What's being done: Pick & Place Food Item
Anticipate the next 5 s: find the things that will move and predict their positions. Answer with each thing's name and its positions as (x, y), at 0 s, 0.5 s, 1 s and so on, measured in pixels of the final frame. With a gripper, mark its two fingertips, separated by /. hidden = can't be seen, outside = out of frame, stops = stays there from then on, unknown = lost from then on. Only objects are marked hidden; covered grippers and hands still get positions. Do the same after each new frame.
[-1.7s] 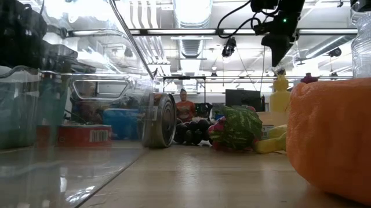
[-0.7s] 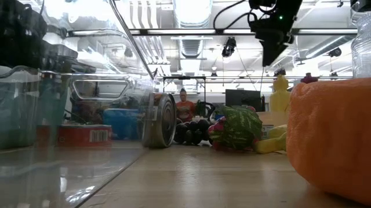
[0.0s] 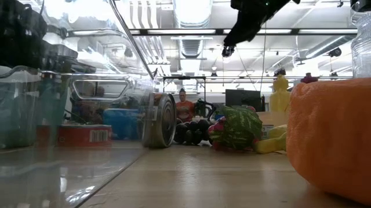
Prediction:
robot's right gripper: (224, 42)/(224, 46) (214, 38)/(213, 44) (191, 61)/(193, 67) (183, 84)/(185, 88) (175, 88)/(184, 93) (160, 104)/(172, 109) (154, 122)/(169, 126) (153, 121)/(167, 125) (159, 107)/(173, 109) (163, 104)/(177, 111) (153, 119)/(167, 123)

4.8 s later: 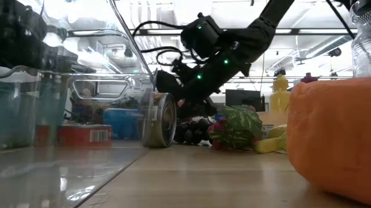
blue water bottle: (132, 124) (132, 124) (132, 124) (132, 124) (131, 124) (129, 124) (129, 124) (131, 124) (134, 123) (141, 121) (154, 114)
robot's right gripper: (155, 116)/(170, 120) (149, 125)/(164, 128) (149, 133)/(163, 136) (151, 137)/(164, 139) (159, 140)/(162, 141) (163, 142)/(163, 142) (164, 136)/(164, 136) (168, 136)/(169, 136) (170, 122)/(170, 122) (173, 111)/(173, 111) (178, 90)/(178, 90)

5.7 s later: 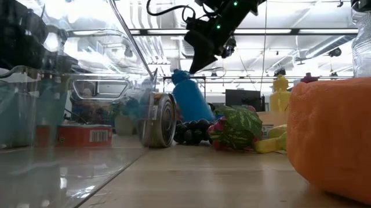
blue water bottle: (192, 103) (204, 90) (217, 76) (229, 71) (241, 78) (252, 86) (257, 91) (252, 93) (247, 99) (246, 103) (245, 104)
robot's right gripper: (191, 72)/(192, 72) (202, 47)/(202, 47) (216, 41)/(216, 41) (237, 41)/(237, 41) (251, 52)/(252, 52) (257, 65)/(257, 65) (254, 63)/(254, 63) (250, 67)/(250, 67) (244, 79)/(245, 79) (243, 79)/(243, 79) (240, 84)/(240, 84)

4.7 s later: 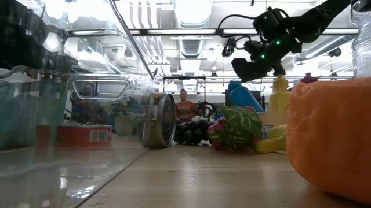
blue water bottle: (246, 104) (244, 104) (244, 105) (242, 105) (243, 106) (249, 109) (259, 114) stops
robot's right gripper: (242, 82)/(242, 82) (240, 83)/(240, 83) (240, 84)/(241, 84) (239, 84)/(240, 84) (243, 86)/(243, 86) (241, 81)/(241, 81) (237, 74)/(237, 74) (233, 64)/(233, 64) (226, 74)/(233, 75) (225, 90)/(232, 91) (230, 100)/(238, 101)

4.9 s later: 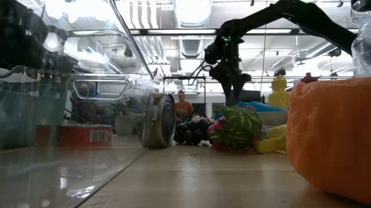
blue water bottle: (259, 114) (259, 114) (259, 114) (259, 114) (259, 114) (259, 114) (259, 114) (256, 112) (251, 107) (244, 101) (246, 95)
robot's right gripper: (228, 98)/(236, 99) (233, 107)/(241, 107) (234, 108)/(242, 109) (234, 108)/(241, 109) (234, 108)/(240, 109) (236, 109)/(237, 109) (236, 109)/(237, 109) (230, 104)/(232, 104) (224, 90)/(225, 90) (220, 79)/(222, 79) (232, 64)/(234, 63)

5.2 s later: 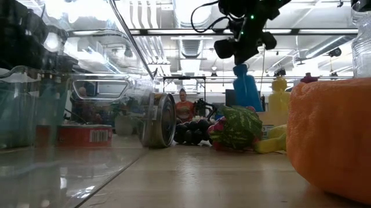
blue water bottle: (246, 92) (244, 97) (246, 100) (252, 103) stops
robot's right gripper: (237, 64)/(239, 63) (238, 68)/(240, 68) (242, 72)/(244, 72) (244, 77)/(244, 77) (244, 78)/(244, 78) (243, 76)/(243, 76) (242, 68)/(243, 68) (236, 42)/(236, 42) (244, 12)/(244, 12) (252, 11)/(252, 11) (252, 11)/(252, 11)

